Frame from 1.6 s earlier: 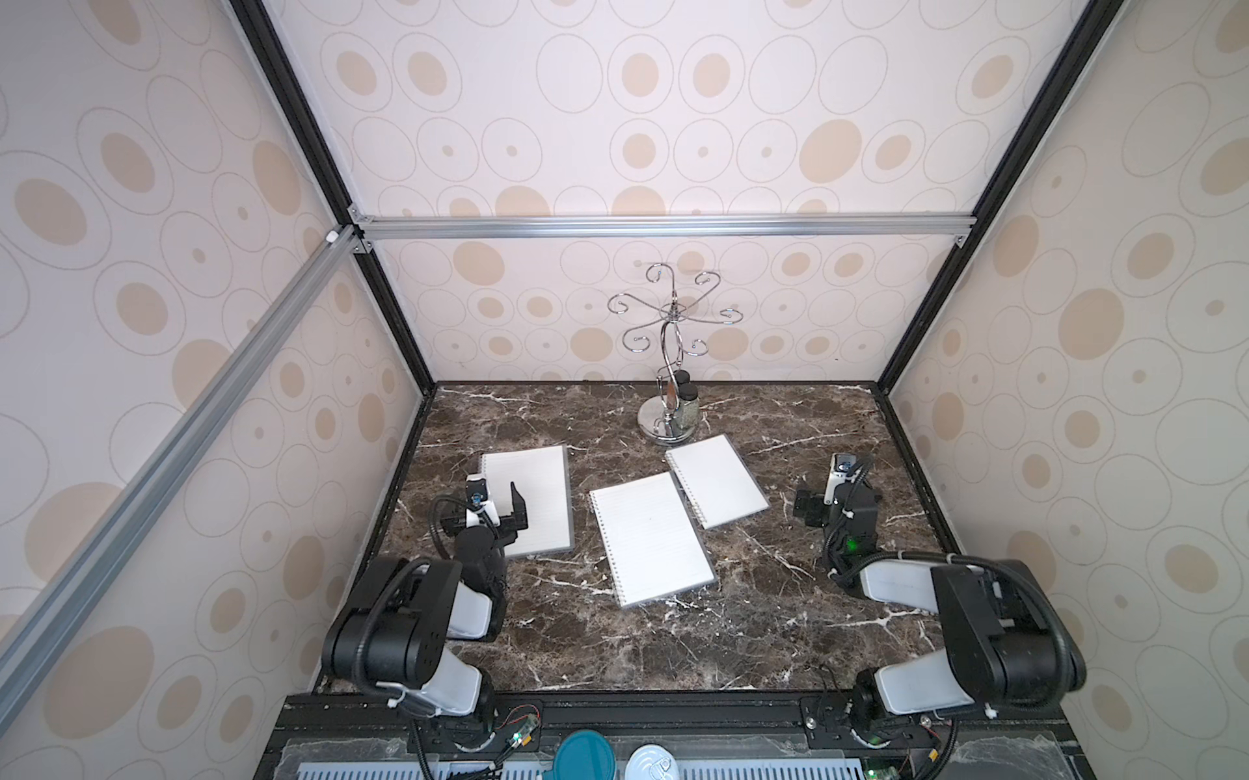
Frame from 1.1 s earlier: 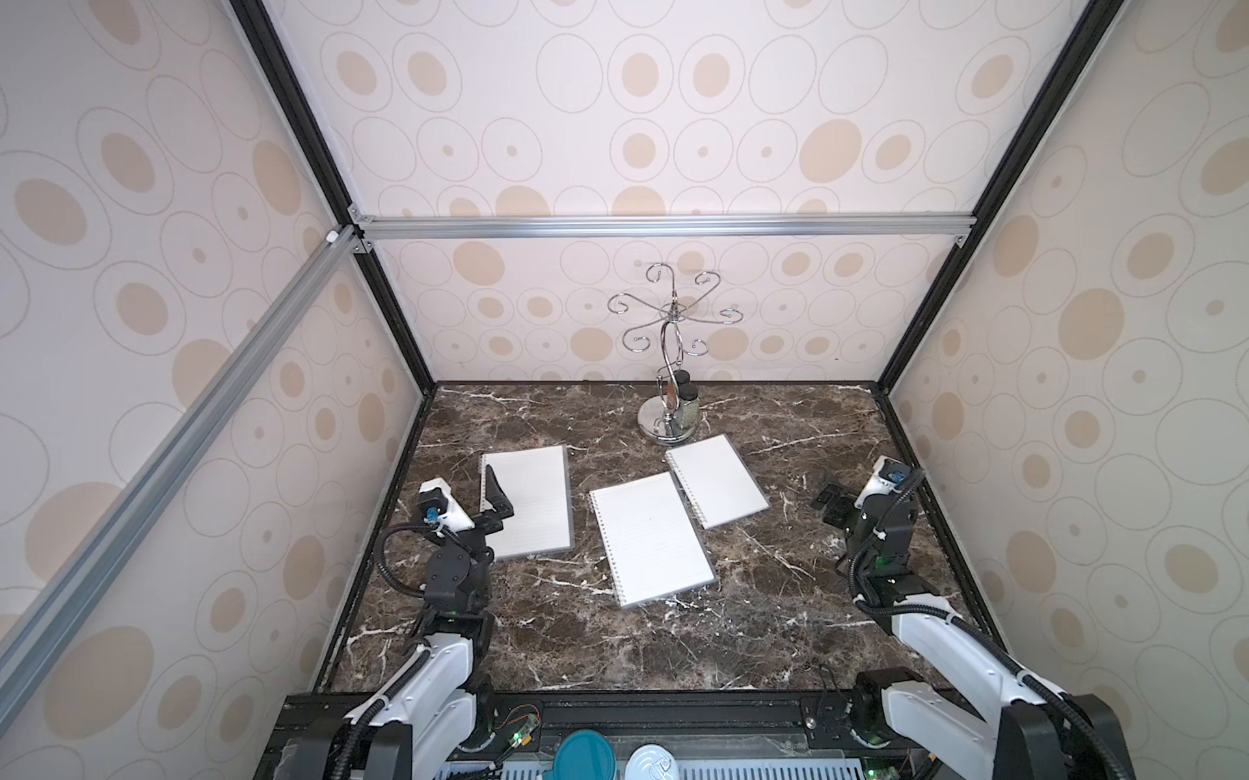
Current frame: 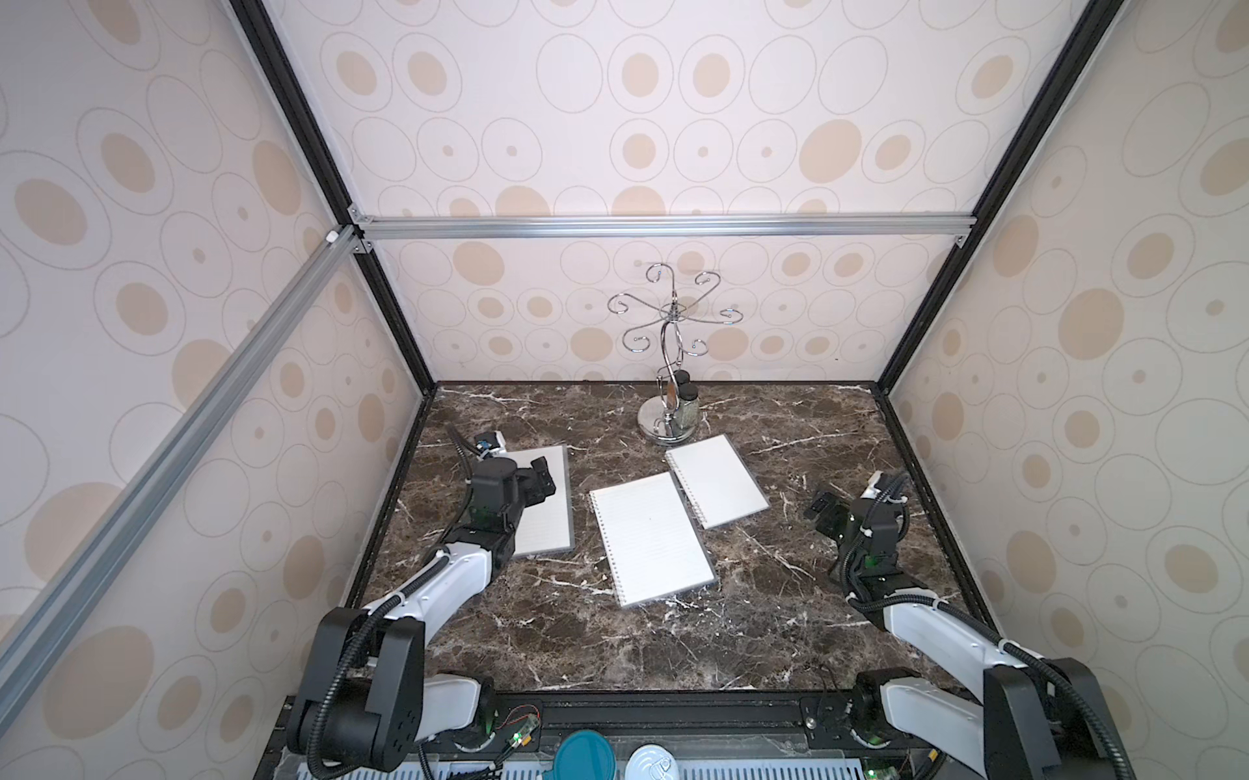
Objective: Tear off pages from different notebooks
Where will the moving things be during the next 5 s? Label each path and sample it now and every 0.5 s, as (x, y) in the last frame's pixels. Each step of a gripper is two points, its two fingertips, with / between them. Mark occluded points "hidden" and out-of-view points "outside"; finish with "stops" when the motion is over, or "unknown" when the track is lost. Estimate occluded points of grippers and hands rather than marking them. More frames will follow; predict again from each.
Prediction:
robot's left gripper: (504, 474)/(545, 460) (521, 477)/(568, 468) (526, 474)/(572, 469) (542, 476)/(586, 477) (537, 475)/(575, 478) (539, 482)/(572, 487) stops

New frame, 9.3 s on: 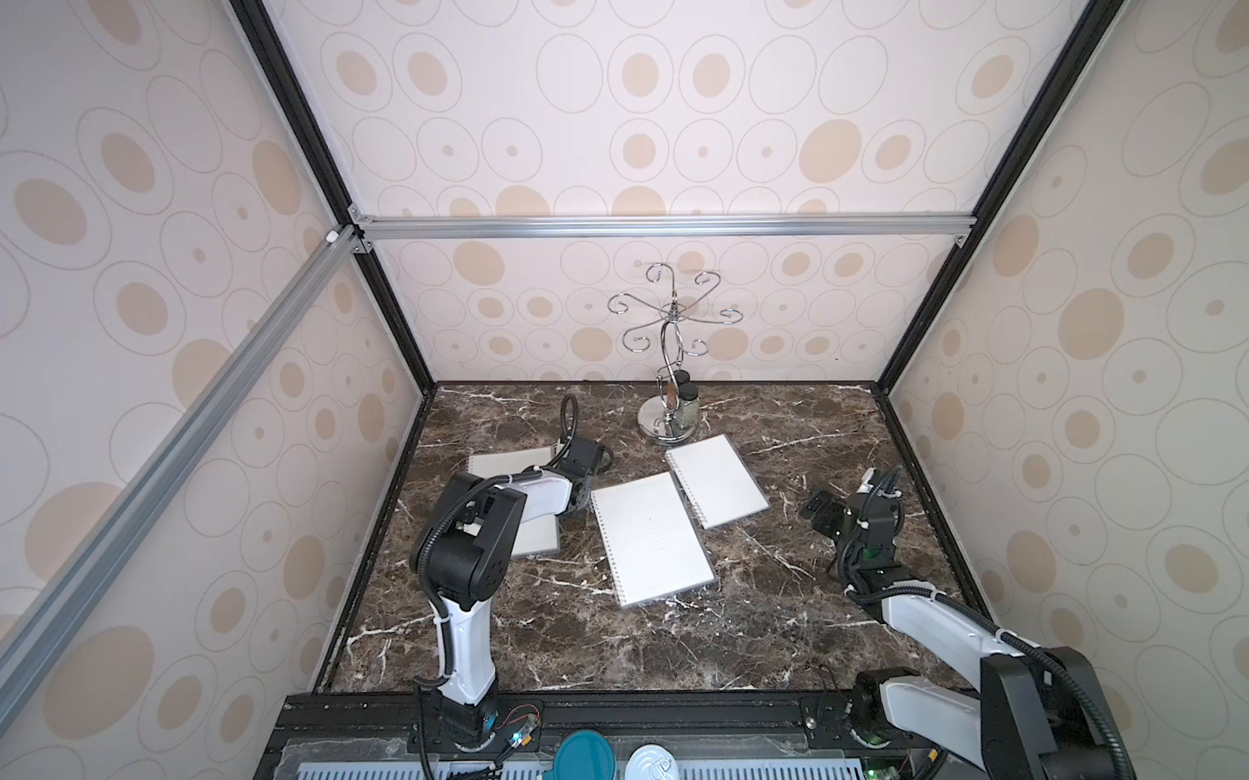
robot's left gripper: (555, 487)/(557, 487) (558, 479)/(559, 479) (556, 474)/(557, 474) (549, 469)/(550, 469) (543, 463)/(544, 463) (521, 464)/(540, 463) (515, 463)/(548, 455) (482, 482)/(516, 466) (472, 503)/(501, 483) (487, 493)/(513, 472) (481, 488)/(511, 467)
robot's right gripper: (823, 485)/(867, 508) (819, 485)/(864, 507) (692, 483)/(719, 489) (612, 505)/(639, 503) (561, 513)/(583, 510) (562, 509)/(584, 507) (570, 532)/(594, 528) (581, 554)/(607, 541) (562, 560)/(587, 546) (577, 550)/(602, 538) (592, 532)/(620, 518)

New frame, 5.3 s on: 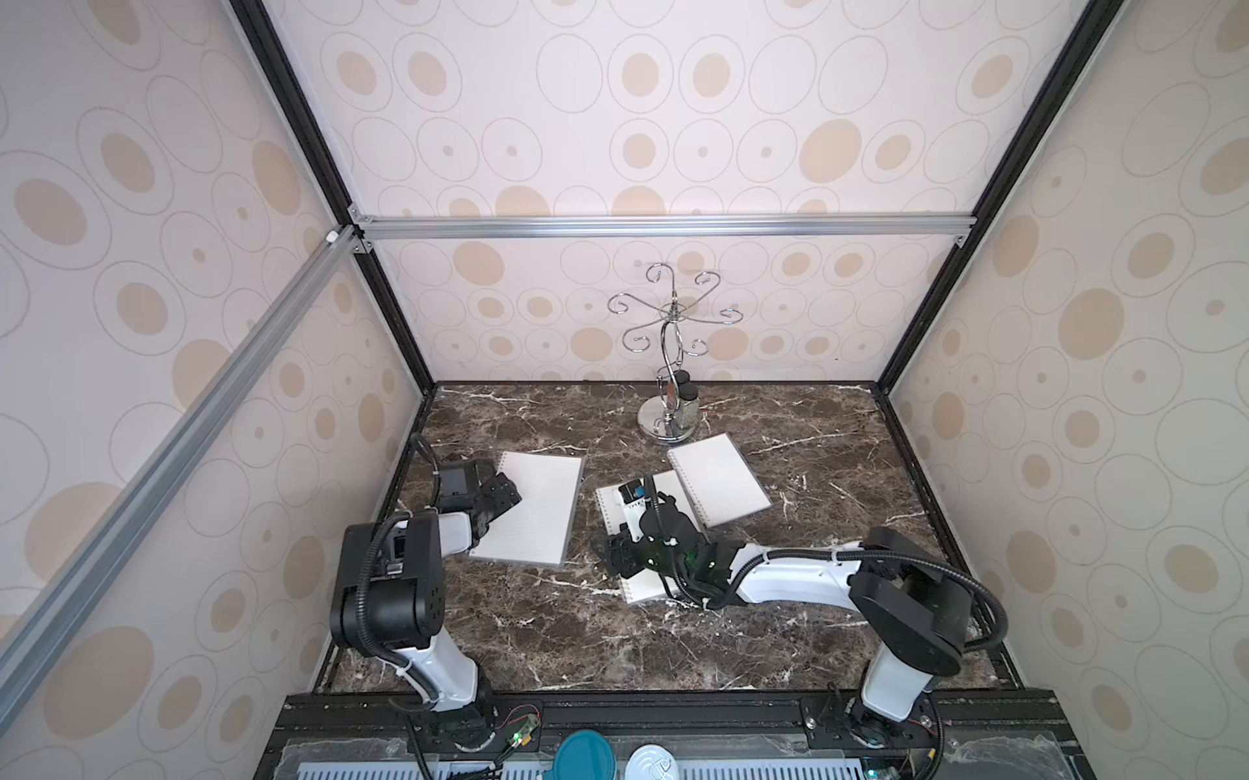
medium white spiral notebook: (529, 507) (548, 509) (564, 515) stops
large white spiral notebook: (656, 534) (656, 534) (656, 534) (660, 533) (678, 524) (696, 514) stops
small white spiral notebook: (718, 480) (718, 480) (718, 480) (723, 477) (742, 469) (760, 462) stops
robot's left gripper: (486, 505)/(515, 485) (510, 504)/(540, 488) (519, 532)/(551, 516) (508, 535)/(543, 517) (512, 531)/(551, 515) (541, 509)/(588, 501) (516, 495)/(566, 481) (554, 497)/(593, 492) (576, 512)/(609, 512) (591, 514)/(620, 517) (590, 517)/(611, 519)
robot's right gripper: (591, 540)/(618, 526) (592, 541)/(618, 532) (593, 534)/(617, 531) (579, 556)/(604, 547) (607, 526)/(633, 522) (637, 510)/(655, 509) (643, 507)/(650, 506) (679, 472)/(692, 472) (715, 480)/(729, 483) stops

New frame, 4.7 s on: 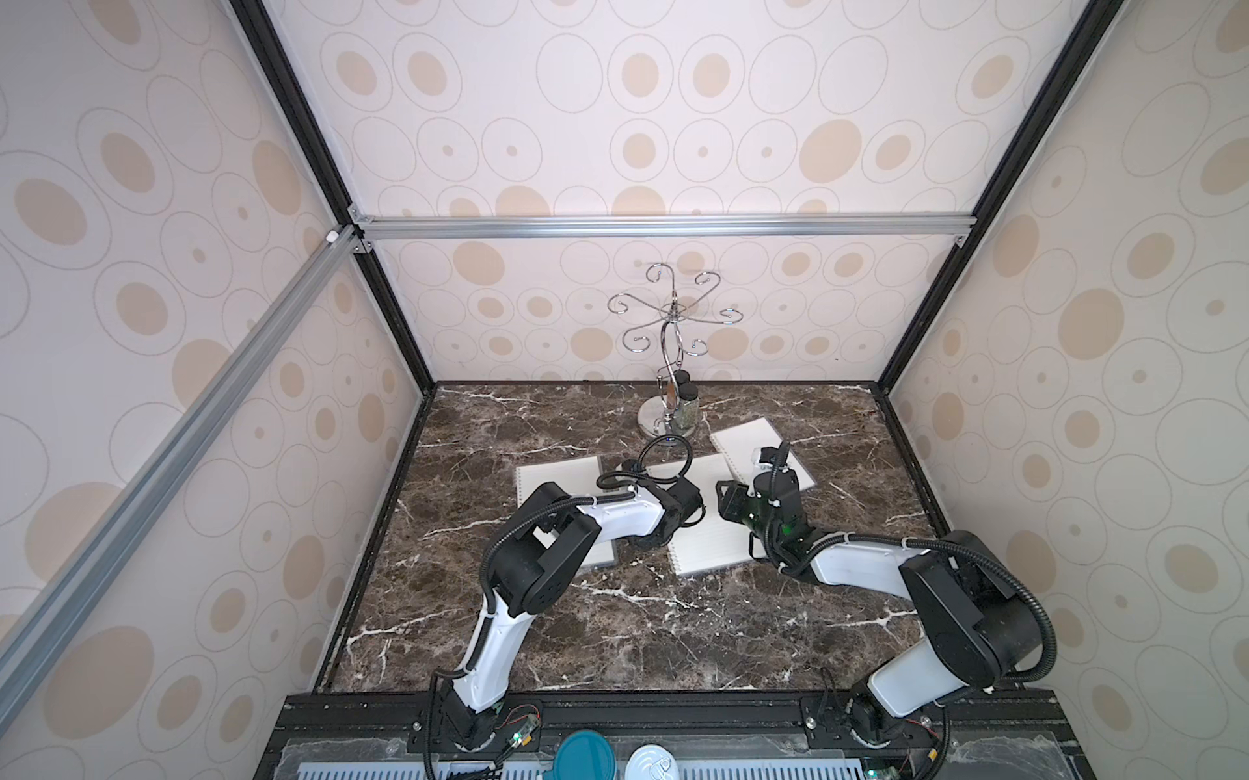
medium white spiral notebook: (564, 515) (563, 514) (563, 513) (562, 513) (558, 513) (548, 515) (528, 511) (508, 507) (488, 503) stops
robot's left gripper: (592, 515)/(617, 516) (591, 517)/(610, 519) (595, 513)/(608, 514) (595, 511)/(607, 512) (588, 508)/(600, 509) (557, 501)/(570, 501) (534, 512)/(555, 511) (519, 516)/(540, 518) (516, 515)/(519, 516) (537, 484)/(539, 485) (436, 414)/(456, 406)
robot's right gripper: (722, 481)/(736, 485) (721, 484)/(734, 488) (720, 485)/(734, 488) (720, 484)/(734, 488) (718, 485)/(732, 489) (700, 485)/(714, 487) (700, 485)/(714, 487) (701, 483)/(715, 486) (700, 485)/(715, 487) (699, 485)/(714, 487) (603, 508)/(620, 504)

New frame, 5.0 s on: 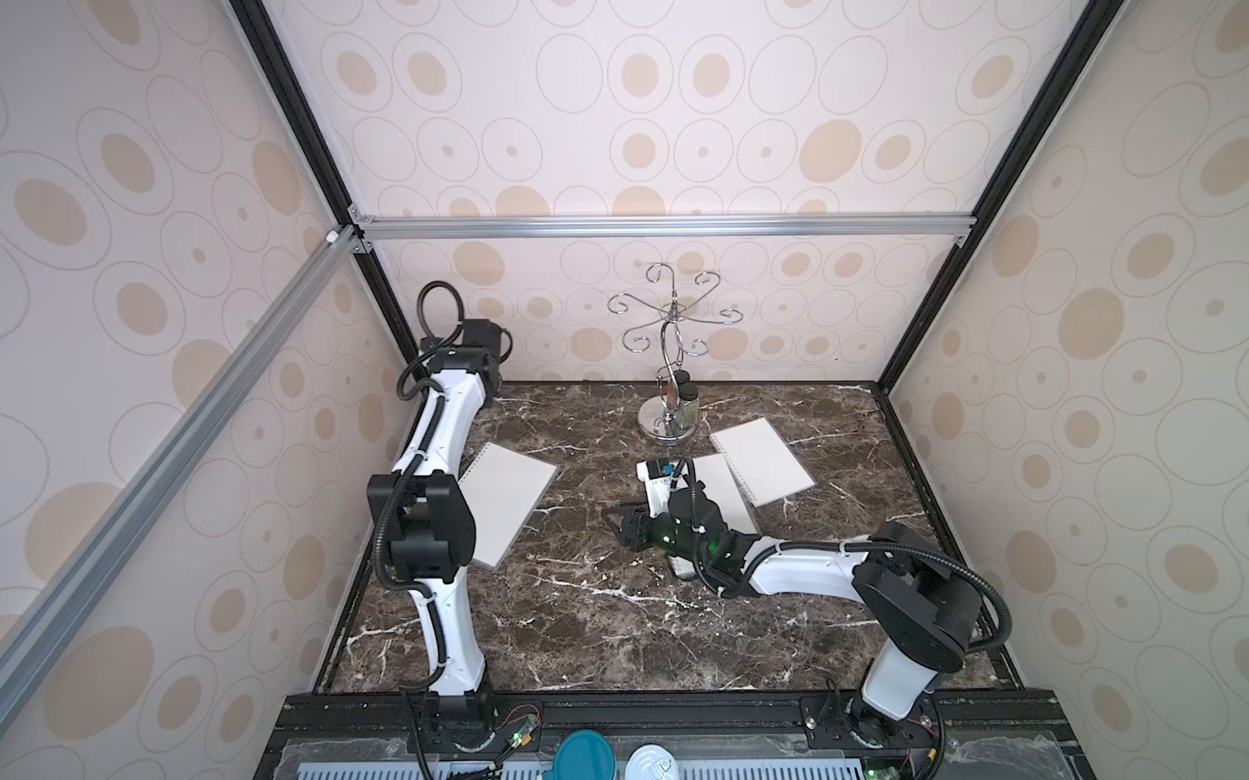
medium white spiral notebook: (488, 503) (488, 503) (490, 503) (548, 523) (572, 526) (595, 530) stops
robot's left gripper: (436, 414)/(457, 405) (443, 480)/(460, 471) (453, 484)/(468, 471) (512, 519)/(526, 508) (551, 544)/(567, 535) (551, 545)/(566, 536) (552, 545)/(567, 536) (554, 543)/(569, 534) (555, 542)/(571, 534) (553, 542)/(571, 533) (529, 494)/(555, 481)
robot's right gripper: (603, 508)/(620, 504) (561, 517)/(580, 512) (549, 520)/(571, 516) (588, 521)/(611, 519) (641, 510)/(664, 512) (635, 507)/(657, 509) (632, 519)/(652, 520) (626, 520)/(643, 522) (627, 513)/(642, 517) (622, 504)/(636, 508) (619, 501)/(630, 503)

